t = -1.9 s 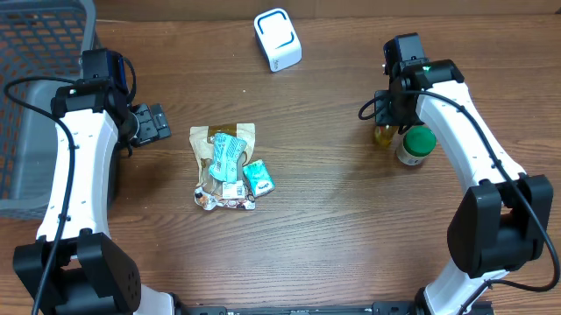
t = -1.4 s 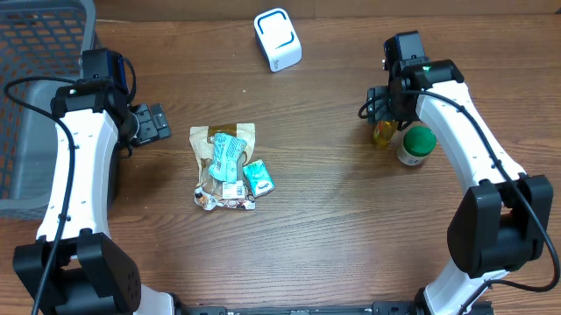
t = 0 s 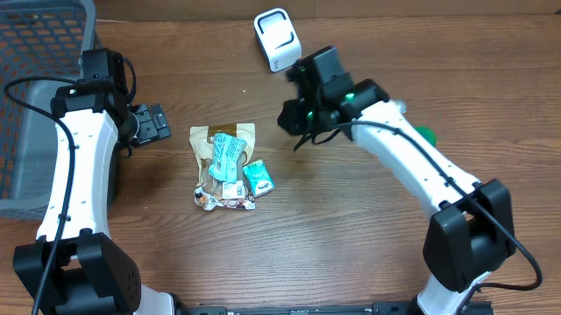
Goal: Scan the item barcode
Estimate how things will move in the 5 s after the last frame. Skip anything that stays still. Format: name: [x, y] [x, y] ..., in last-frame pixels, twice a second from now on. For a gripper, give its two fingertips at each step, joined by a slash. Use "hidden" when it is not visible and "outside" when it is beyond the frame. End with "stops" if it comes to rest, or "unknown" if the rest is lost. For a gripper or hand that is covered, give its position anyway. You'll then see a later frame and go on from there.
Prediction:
small teal tissue pack: [259, 179] [259, 179] [259, 179] [259, 179] [275, 179] [288, 173] [294, 172] [294, 173] [295, 174] [273, 154] [273, 161]
robot's right gripper: [283, 122]/[289, 121] [258, 152]/[260, 151] [251, 167]/[257, 164] [256, 179]/[263, 176] [276, 178]/[285, 174] [272, 163]/[308, 153] [278, 172]/[297, 168] [283, 175]/[295, 170] [295, 173]/[295, 173] [273, 153]/[273, 153] [276, 164]/[277, 165]

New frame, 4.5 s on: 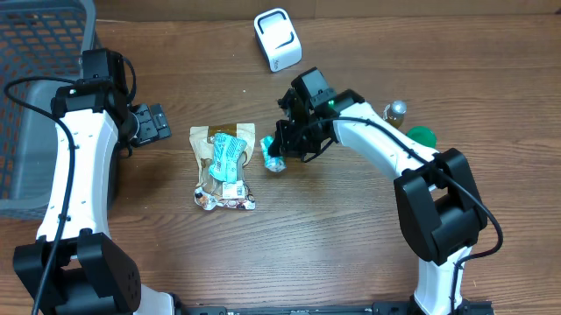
small teal tissue pack: [273, 154] [273, 161] [274, 165] stops
robot's right gripper: [273, 153]/[273, 153] [276, 164]/[277, 165] [273, 163]/[283, 167] [280, 142]/[300, 145] [281, 152]/[318, 152] stops

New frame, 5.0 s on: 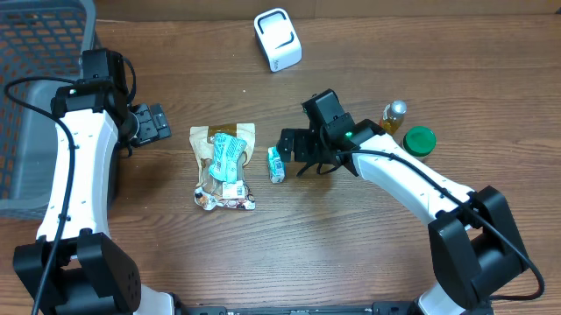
robot's right gripper: [281, 149]/[319, 149] [276, 150]/[301, 149] [259, 162]/[298, 154] [260, 172]/[297, 164] [270, 170]/[286, 167] [271, 161]/[287, 157] [282, 158]/[287, 157] [289, 157]/[299, 155] [282, 161]/[303, 157] [286, 164]/[301, 161] [278, 161]/[303, 157]

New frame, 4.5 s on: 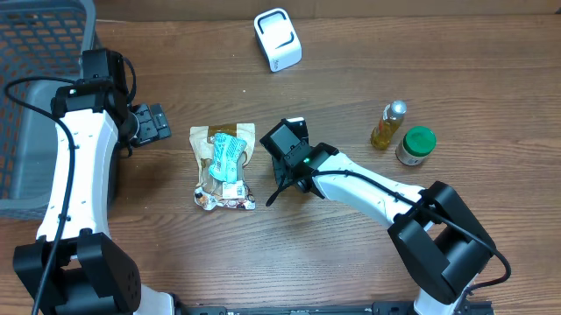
small teal tissue pack: hidden hidden hidden [290, 161] [290, 161] [290, 161] [290, 161] [288, 161] [284, 161] [270, 165] [270, 165]
robot's right gripper: [286, 164]/[301, 161] [278, 161]/[303, 157] [276, 138]/[315, 135] [310, 140]/[335, 143] [325, 152]/[325, 152] [319, 154]/[319, 154] [310, 153]/[310, 153] [302, 155]/[302, 155] [291, 160]/[291, 160] [285, 160]/[293, 157] [281, 157]/[290, 154]

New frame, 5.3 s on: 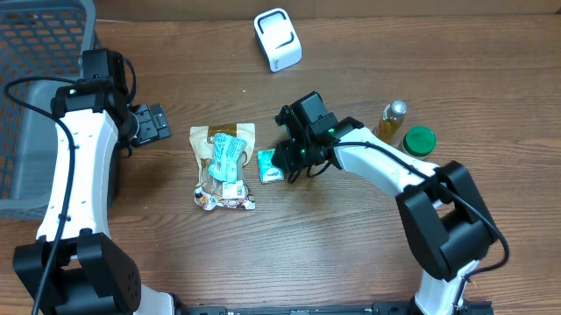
small teal tissue pack: [270, 165] [270, 165] [271, 166] [270, 166] [269, 166] [268, 165] [268, 165] [309, 153] hidden hidden hidden
robot's right gripper: [276, 162]/[285, 159] [274, 164]/[283, 161] [276, 168]/[283, 166] [273, 168]/[284, 166] [271, 165]/[282, 163] [271, 164]/[282, 163] [276, 165]/[276, 165] [314, 152]/[314, 152] [312, 158]/[312, 158] [318, 161]/[318, 161] [317, 166]/[317, 166]

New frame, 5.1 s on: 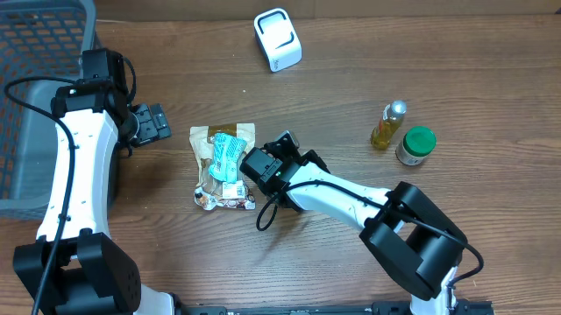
robot's right gripper: [317, 167]/[317, 167] [311, 166]/[316, 162] [285, 167]/[310, 150] [291, 169]/[329, 155] [288, 172]/[326, 161] [291, 175]/[325, 165] [304, 171]/[312, 169] [303, 170]/[312, 167] [294, 164]/[314, 161] [300, 160]/[311, 159] [290, 161]/[323, 156]

